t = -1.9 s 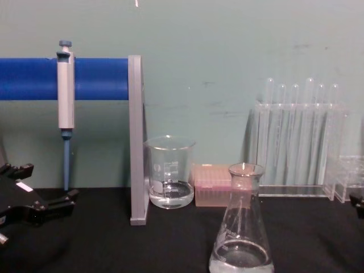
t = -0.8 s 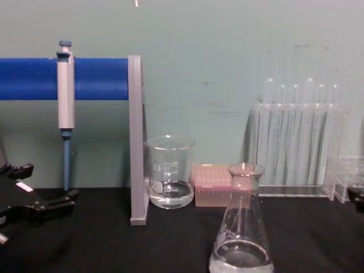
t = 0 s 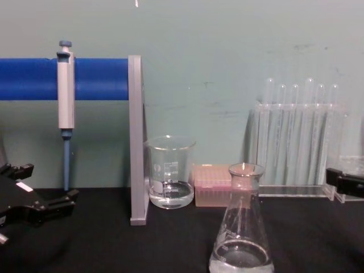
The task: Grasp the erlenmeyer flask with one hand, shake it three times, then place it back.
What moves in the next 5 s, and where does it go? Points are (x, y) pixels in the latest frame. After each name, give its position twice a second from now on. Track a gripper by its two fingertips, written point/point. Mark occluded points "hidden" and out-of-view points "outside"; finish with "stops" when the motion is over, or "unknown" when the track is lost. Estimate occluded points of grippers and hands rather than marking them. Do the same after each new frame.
glass erlenmeyer flask: (243, 229) (243, 229) (243, 229) (243, 229) (243, 229) (243, 229) (243, 229) (243, 229) (243, 222) (244, 216) (246, 203)
robot's right gripper: (330, 174)/outside (308, 184)/(347, 172) (267, 203)/(305, 188) (231, 205)/(268, 188) (219, 198)/(256, 179) (214, 196)/(250, 177) (215, 194)/(251, 175) (216, 193)/(249, 176) (225, 189)/(242, 180) (225, 187)/(241, 178) (232, 157)/(249, 151)

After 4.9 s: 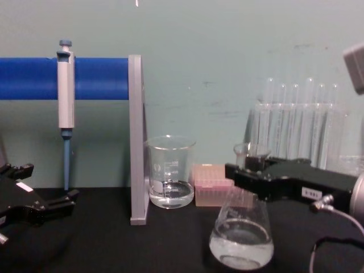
glass erlenmeyer flask: (245, 211) (251, 171) (259, 166) (259, 168) (244, 172) (228, 176) (210, 183) (201, 185) (211, 180) (238, 174) (269, 168)
robot's right gripper: (230, 166)/(247, 159) (239, 126)/(258, 121) (247, 122)/(266, 116) (246, 123)/(266, 118) (236, 125)/(255, 120) (212, 130)/(231, 124) (196, 134)/(215, 128) (184, 135)/(203, 129) (195, 133)/(214, 127) (228, 125)/(247, 120) (261, 119)/(281, 115)

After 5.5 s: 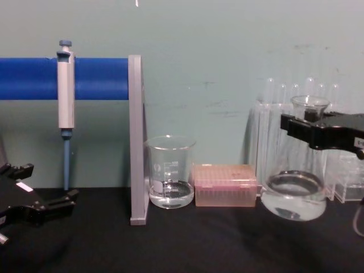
glass erlenmeyer flask: (299, 163) (286, 164) (273, 166) (242, 173) (214, 181) (197, 187) (206, 181) (235, 168) (259, 162) (275, 159) (285, 158)
robot's right gripper: (287, 119)/(307, 114) (289, 119)/(309, 115) (264, 121)/(283, 116) (227, 127)/(246, 121) (197, 132)/(216, 126) (179, 138)/(197, 130) (186, 133)/(204, 125) (222, 121)/(242, 116) (248, 119)/(268, 113) (269, 114)/(290, 110) (271, 115)/(293, 110)

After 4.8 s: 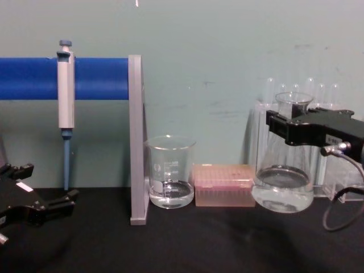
glass erlenmeyer flask: (286, 156) (274, 158) (259, 160) (239, 167) (228, 179) (227, 191) (227, 205) (228, 219) (228, 231) (229, 233) (230, 234)
robot's right gripper: (273, 114)/(294, 109) (264, 114)/(285, 109) (247, 115)/(267, 111) (224, 121)/(244, 116) (211, 131)/(229, 125) (211, 147)/(229, 139) (212, 159)/(230, 151) (209, 176)/(226, 167) (209, 188)/(226, 179) (211, 192)/(228, 183) (211, 195)/(228, 185)

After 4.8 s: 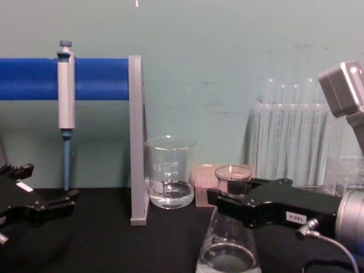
robot's right gripper: (212, 193)/(228, 184) (212, 195)/(228, 185) (206, 202)/(233, 185) (202, 203)/(238, 182) (203, 204)/(239, 181) (230, 205)/(265, 182) (256, 199)/(291, 177) (276, 184)/(316, 168) (270, 184)/(311, 169) stops

